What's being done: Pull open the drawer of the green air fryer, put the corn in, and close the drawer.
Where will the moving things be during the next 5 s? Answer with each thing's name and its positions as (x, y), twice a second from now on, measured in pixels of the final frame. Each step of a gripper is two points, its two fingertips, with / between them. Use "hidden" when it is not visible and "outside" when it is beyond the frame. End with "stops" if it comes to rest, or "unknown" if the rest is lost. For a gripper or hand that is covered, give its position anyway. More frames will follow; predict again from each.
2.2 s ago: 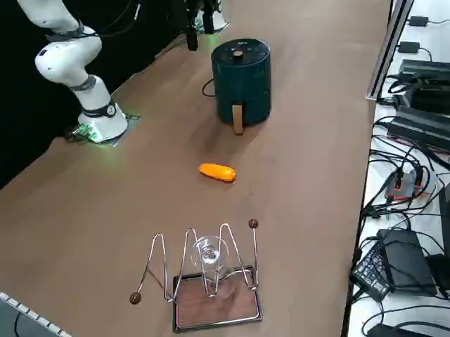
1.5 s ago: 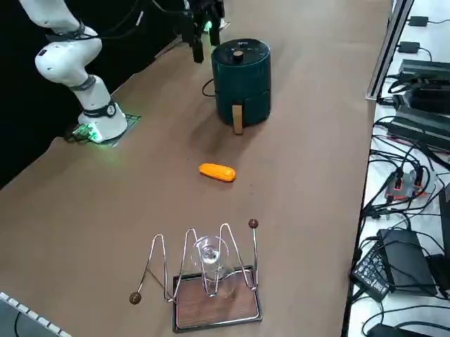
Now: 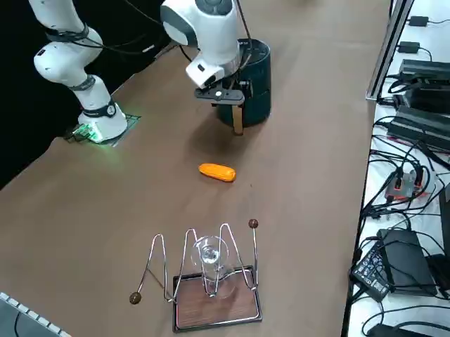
green air fryer drawer with wooden handle: (242, 107) (242, 107) (242, 107) (242, 107) (242, 108) (242, 108) (241, 109) (241, 112) (240, 118) (239, 122) (238, 123)
gripper: (218, 105)/(246, 107) (222, 106)/(247, 110) (226, 105)/(250, 108) (227, 107)/(251, 109) (228, 108)/(252, 110) (229, 112)/(251, 114) (236, 115)/(247, 116) (234, 121)/(246, 121) (231, 130)/(243, 130) (232, 131)/(244, 131) (232, 133)/(244, 133)

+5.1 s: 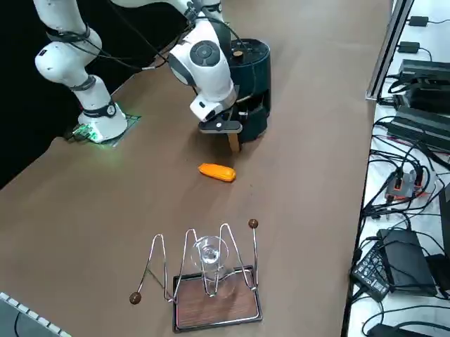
orange corn cob: (217, 172) (217, 172) (217, 172) (217, 172) (217, 172) (217, 172) (217, 172) (218, 172) (218, 171) (219, 168) (225, 151)
gripper: (232, 134)/(244, 134) (231, 137)/(243, 137) (225, 137)/(250, 136) (217, 138)/(244, 133) (206, 156)/(230, 145) (207, 172)/(223, 154) (212, 179)/(224, 161) (218, 174)/(230, 156) (218, 181)/(229, 163) (223, 181)/(229, 170) (226, 160)/(233, 148)

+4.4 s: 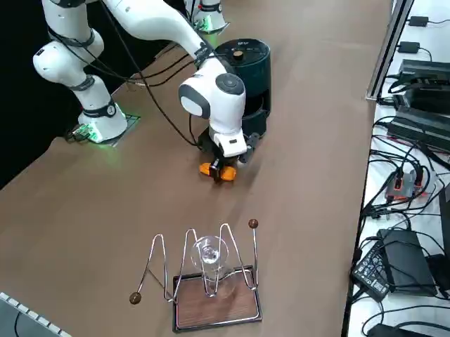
orange corn cob: (218, 171) (224, 157) (228, 136) (233, 114) (237, 106) (239, 109) (240, 111) hidden hidden hidden hidden
gripper: (221, 182)/(228, 170) (227, 168)/(234, 157) (230, 134)/(236, 123) (239, 117)/(244, 107) (241, 112)/(246, 101) (240, 113)/(248, 97) (237, 113)/(247, 94) (219, 132)/(236, 113) (207, 149)/(232, 135) (216, 147)/(243, 143) (221, 142)/(247, 142)

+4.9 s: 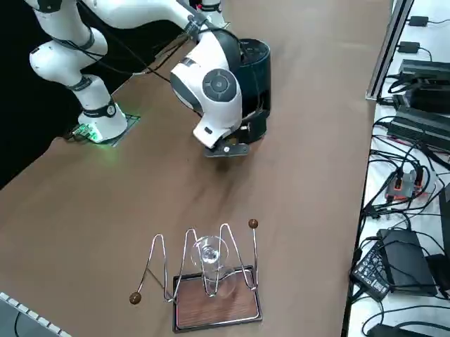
green air fryer drawer with wooden handle: (238, 125) (238, 125) (238, 125) (238, 125) (239, 124) (240, 122) (241, 120) (241, 119) (242, 116) stops
gripper: (220, 144)/(246, 142) (224, 137)/(250, 138) (226, 138)/(251, 140) (227, 139)/(251, 140) (232, 140)/(247, 142) (234, 140)/(245, 141) (235, 135)/(247, 136) (237, 133)/(248, 134) (236, 129)/(248, 130) stops

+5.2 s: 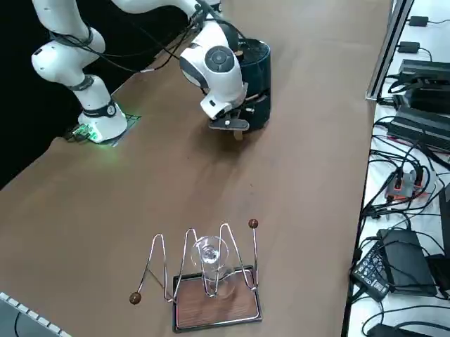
gripper: (237, 126)/(249, 127) (238, 124)/(249, 124) (239, 121)/(250, 121) (239, 120)/(250, 120) (239, 118)/(250, 119) (239, 118)/(251, 118) (238, 113)/(261, 113) (235, 101)/(259, 100) (229, 88)/(255, 83) (220, 82)/(247, 69) (218, 81)/(239, 64)

